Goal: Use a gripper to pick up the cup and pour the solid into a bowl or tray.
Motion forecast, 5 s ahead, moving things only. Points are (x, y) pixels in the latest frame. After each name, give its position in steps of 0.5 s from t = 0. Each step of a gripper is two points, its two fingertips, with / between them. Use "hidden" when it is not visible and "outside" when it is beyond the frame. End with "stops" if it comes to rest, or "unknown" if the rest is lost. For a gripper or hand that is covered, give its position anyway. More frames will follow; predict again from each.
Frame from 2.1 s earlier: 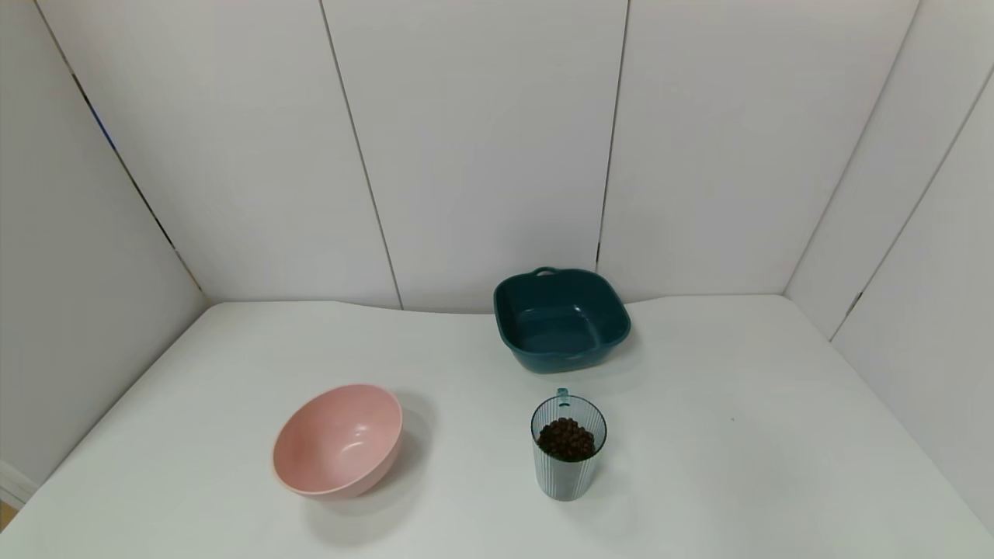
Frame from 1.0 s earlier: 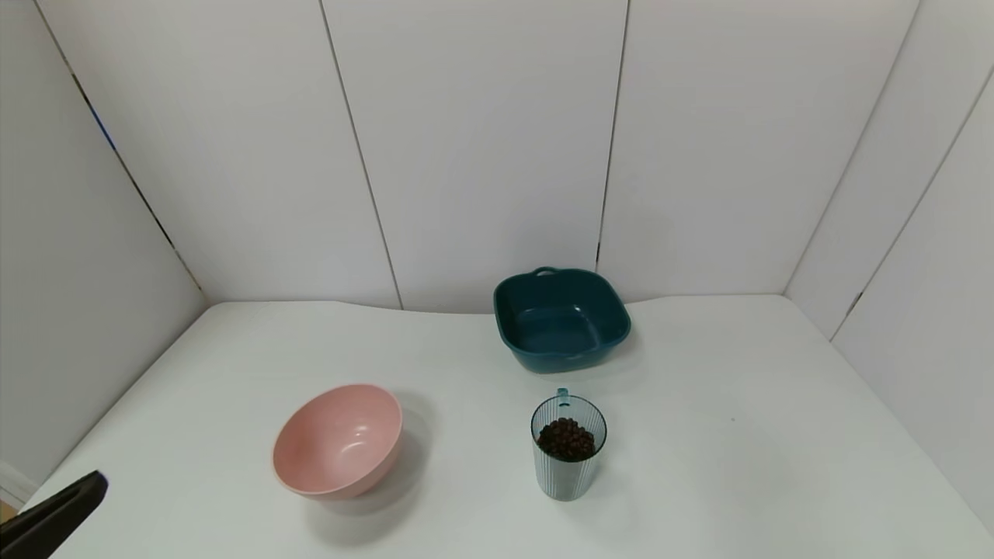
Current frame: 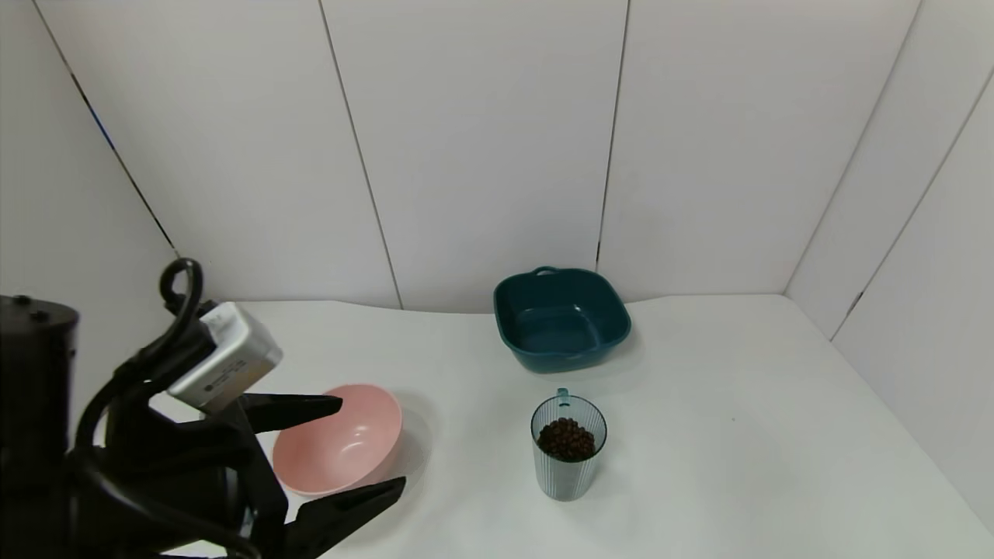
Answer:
robot's left gripper: (337, 403)/(401, 475) (415, 425)/(476, 492) (451, 462)/(505, 531) (483, 458)/(537, 521) (509, 442)/(567, 496) (520, 432)/(580, 480) (525, 432)/(587, 476) (528, 424)/(591, 465) stops

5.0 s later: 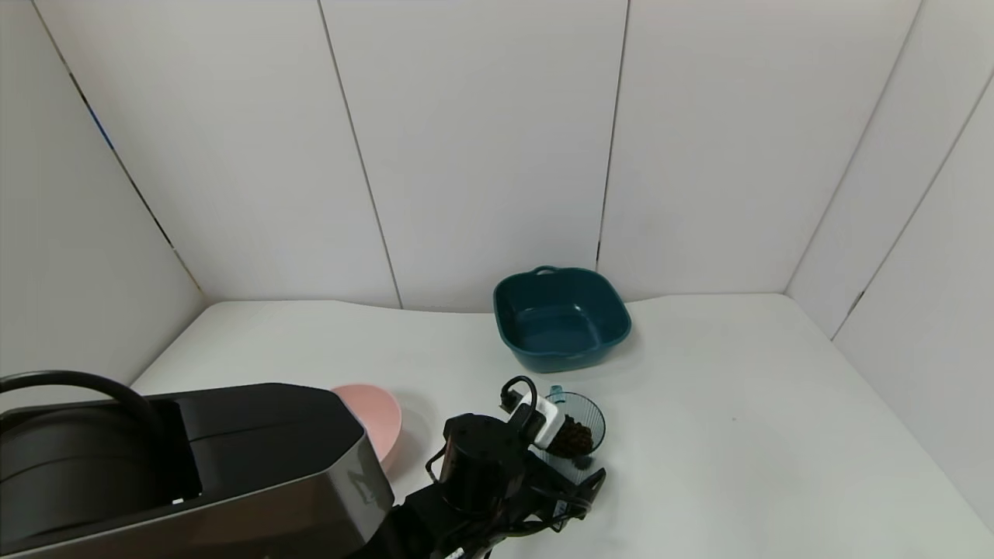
clear blue ribbed cup: (565, 443) (564, 443) (548, 422) (521, 383) (495, 344) (405, 292) (320, 291) (247, 318) (222, 347) (232, 378) (234, 392)
brown coffee beans: (564, 446) (563, 446) (548, 426) (522, 389) (496, 351) (407, 299) (321, 297) (248, 322) (222, 354) (227, 388) (227, 404)
robot's left gripper: (534, 429)/(597, 468) (542, 432)/(589, 462) (542, 431)/(589, 460) (536, 407)/(585, 434) (484, 351)/(535, 373) (382, 279)/(436, 296) (286, 281)/(343, 298) (216, 317)/(276, 341) (193, 345)/(250, 379) (199, 362)/(249, 406) (196, 369)/(240, 419)

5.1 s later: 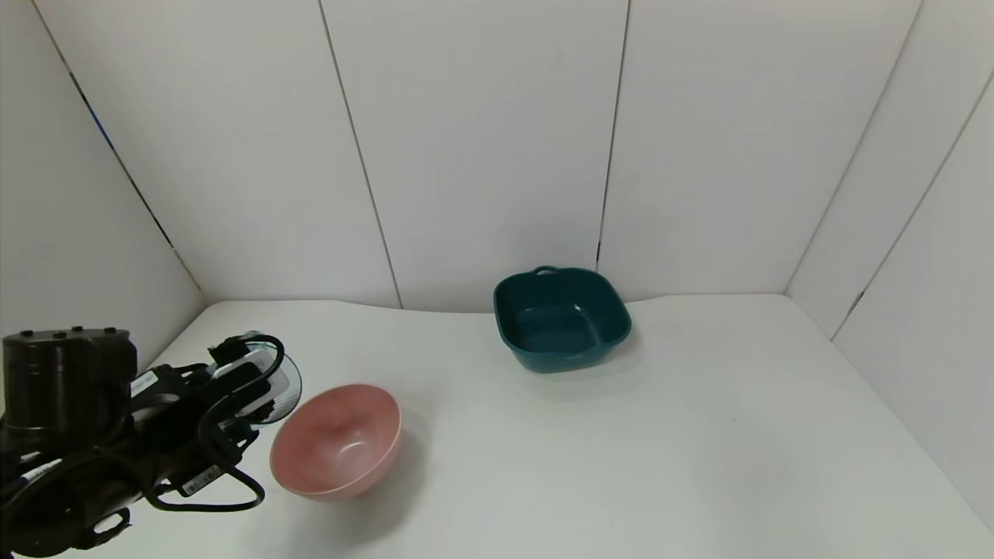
clear blue ribbed cup: (234, 396) (239, 409) (240, 415) (245, 421) (250, 425) (253, 424) (252, 418) stops
brown coffee beans: (227, 408) (233, 423) (235, 429) (242, 435) (252, 439) (264, 441) (289, 442) (311, 447) (320, 449) (326, 449) (335, 451)
robot's left gripper: (202, 375)/(243, 426) (211, 384)/(246, 437) (211, 385)/(240, 442) (216, 385)/(237, 444) (224, 388)/(239, 448) (223, 387)/(234, 448) (224, 376)/(231, 438) (228, 375)/(232, 437) (230, 375)/(231, 438) (233, 368)/(231, 431) (240, 369)/(236, 432)

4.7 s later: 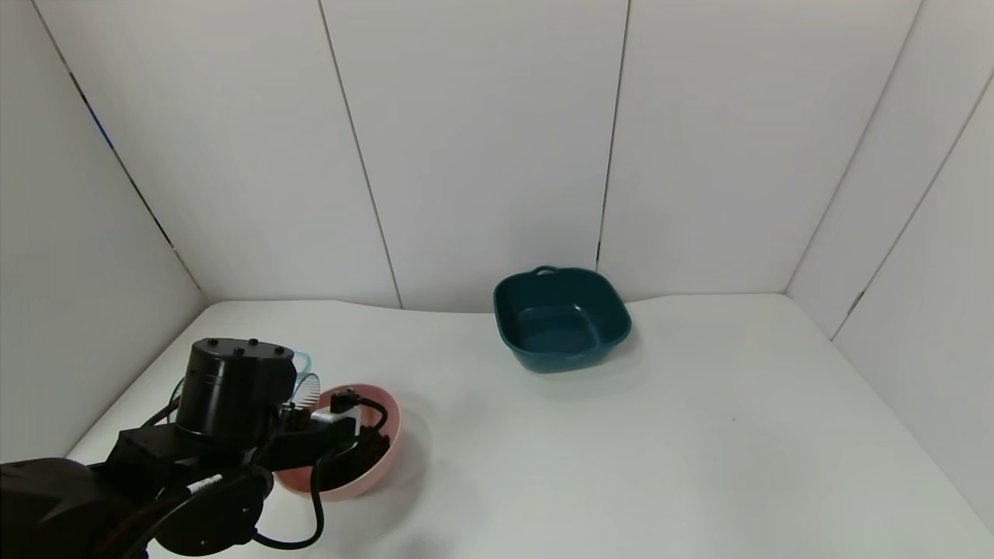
clear blue ribbed cup: (252, 410) (255, 411) (254, 410) (253, 408) (250, 407) (249, 403) (249, 389) (250, 375) (231, 363) (184, 356) (167, 351)
robot's left gripper: (236, 368)/(232, 430) (240, 369)/(236, 432) (239, 369)/(235, 432) (236, 369)/(232, 432) (235, 370)/(230, 433) (235, 364)/(234, 426) (243, 352)/(256, 411) (241, 348)/(272, 400) (195, 357)/(255, 389) (157, 359)/(226, 374) (125, 352)/(197, 350)

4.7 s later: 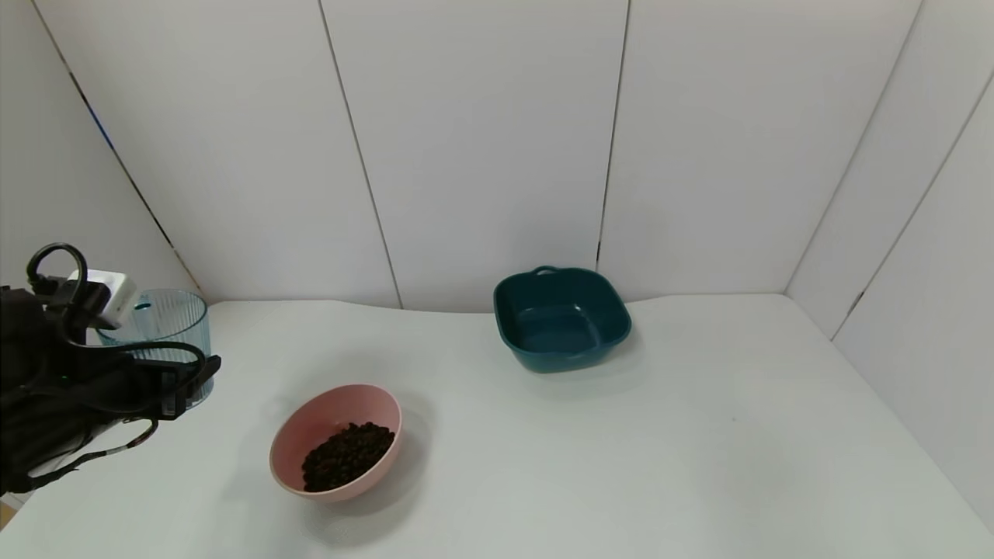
clear blue ribbed cup: (162, 353) (172, 350) (182, 347) (192, 345) (203, 354) (209, 361) (212, 367) stops
robot's left gripper: (132, 357)/(205, 361) (125, 345)/(195, 342) (152, 345)/(211, 342) (173, 352)/(228, 349) (189, 363)/(241, 359) (196, 370)/(246, 363) (199, 376)/(248, 369) (194, 378)/(252, 370) (189, 380)/(253, 370) (155, 379)/(229, 368) (104, 372)/(195, 365)

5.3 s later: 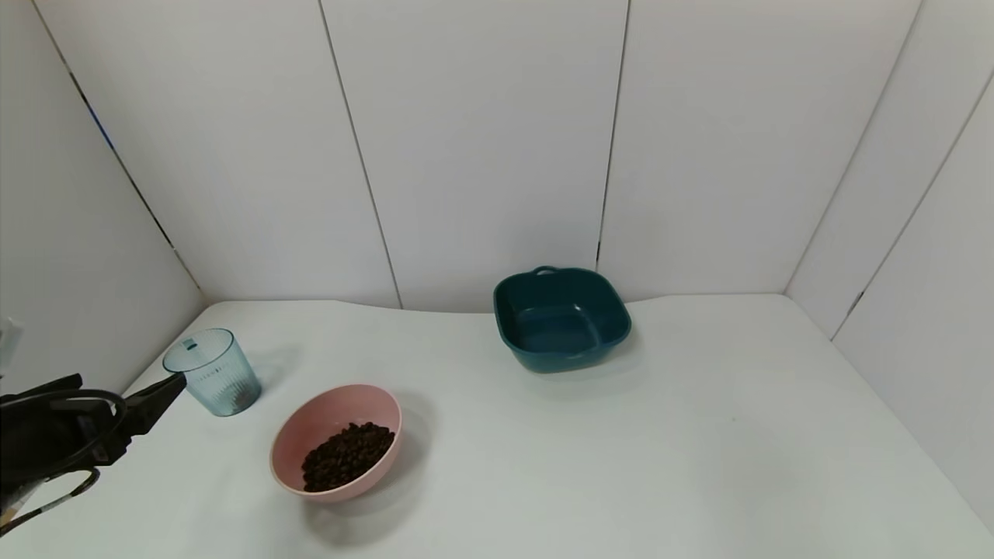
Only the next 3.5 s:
robot's left gripper: (73, 383)/(176, 379) (34, 447)/(154, 455) outside/(116, 535) outside outside outside outside outside

